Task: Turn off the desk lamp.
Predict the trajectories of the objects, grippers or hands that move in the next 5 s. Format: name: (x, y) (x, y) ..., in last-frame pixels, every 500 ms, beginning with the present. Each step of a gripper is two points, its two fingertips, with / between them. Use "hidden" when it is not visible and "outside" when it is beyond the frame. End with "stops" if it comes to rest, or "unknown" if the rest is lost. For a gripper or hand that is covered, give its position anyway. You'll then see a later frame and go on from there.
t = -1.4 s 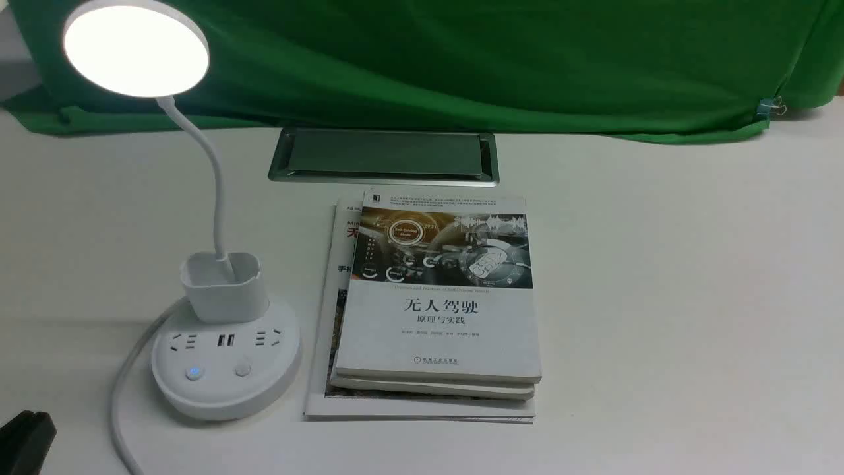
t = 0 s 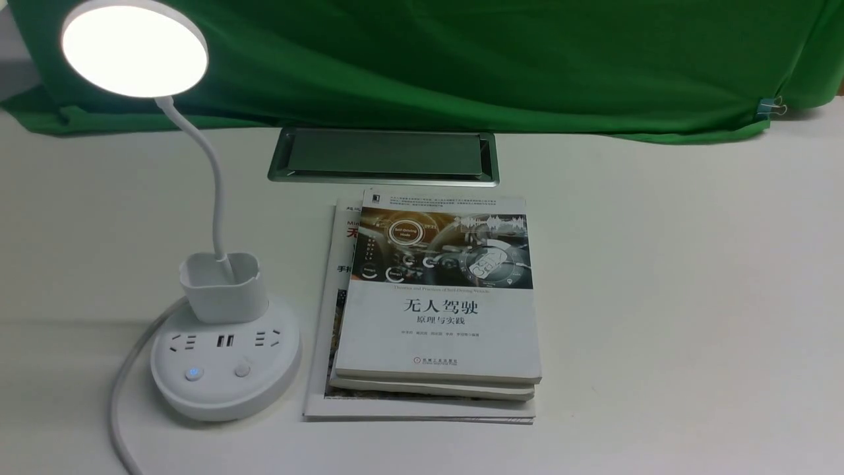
robot's left gripper: outside outside (65, 213)/(67, 212) (221, 332)/(223, 333) (243, 356)/(245, 357) (252, 364)/(254, 365) (257, 365)/(259, 366) (259, 300)/(261, 301) (197, 248)/(199, 249) outside outside

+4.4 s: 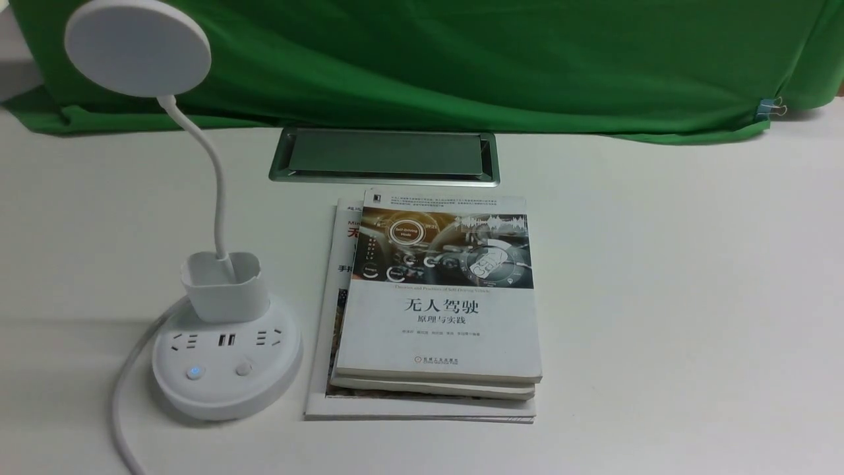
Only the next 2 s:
robot's left gripper: outside outside outside (43, 424)/(46, 425) (42, 423)/(45, 424)

